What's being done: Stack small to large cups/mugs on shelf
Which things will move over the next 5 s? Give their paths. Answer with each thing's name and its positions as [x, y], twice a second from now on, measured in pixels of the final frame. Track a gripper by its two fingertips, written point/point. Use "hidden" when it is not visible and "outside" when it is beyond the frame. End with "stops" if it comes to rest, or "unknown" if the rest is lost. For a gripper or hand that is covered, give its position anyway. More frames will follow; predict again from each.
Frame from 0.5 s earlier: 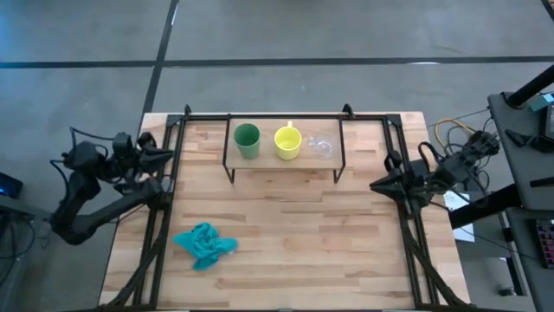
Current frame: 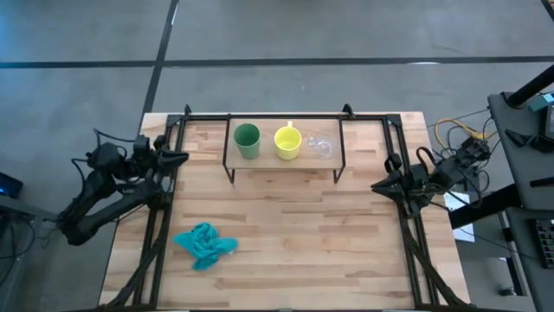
robot's left gripper: [187, 156]/[187, 158] [199, 157]/[199, 159] [207, 160]/[206, 162] [209, 162]/[209, 164] [214, 161]/[214, 163] [214, 152]/[214, 154] stops
robot's right gripper: [371, 190]/[370, 188] [363, 195]/[362, 193] [359, 197]/[359, 195] [357, 197]/[357, 195] stops

